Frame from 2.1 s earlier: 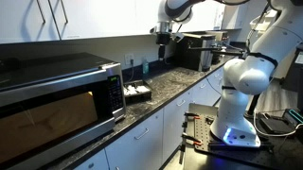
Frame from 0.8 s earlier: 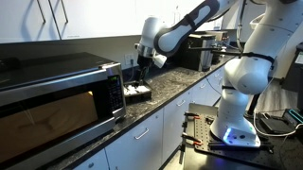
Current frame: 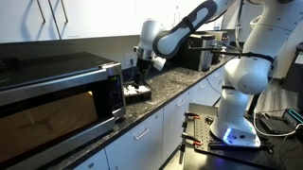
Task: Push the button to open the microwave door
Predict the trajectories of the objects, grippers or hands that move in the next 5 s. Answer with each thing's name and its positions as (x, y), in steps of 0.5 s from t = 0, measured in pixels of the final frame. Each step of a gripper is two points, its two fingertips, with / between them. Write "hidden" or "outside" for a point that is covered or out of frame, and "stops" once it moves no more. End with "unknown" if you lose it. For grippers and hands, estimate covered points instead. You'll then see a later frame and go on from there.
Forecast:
gripper: (141, 81)/(137, 88) (135, 95)/(132, 105) (133, 107)/(131, 113) (125, 104)/(125, 104) (119, 102)/(119, 102) (117, 102)/(117, 103) stops

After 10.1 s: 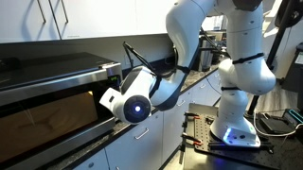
gripper: (118, 108)/(118, 108) (117, 107)/(117, 108) (118, 108)/(118, 108) (119, 104)/(119, 104) (118, 103)/(118, 103) (117, 103)/(117, 103) (117, 103)/(117, 103) (116, 103)/(116, 103) (116, 102)/(116, 102) stops

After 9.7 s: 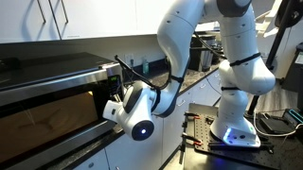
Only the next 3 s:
gripper: (116, 103)/(116, 103) (116, 102)/(116, 102) (116, 102)/(116, 102) (116, 102)/(117, 102) (126, 111)/(126, 111) (138, 130)/(138, 130) (149, 141)/(149, 142)

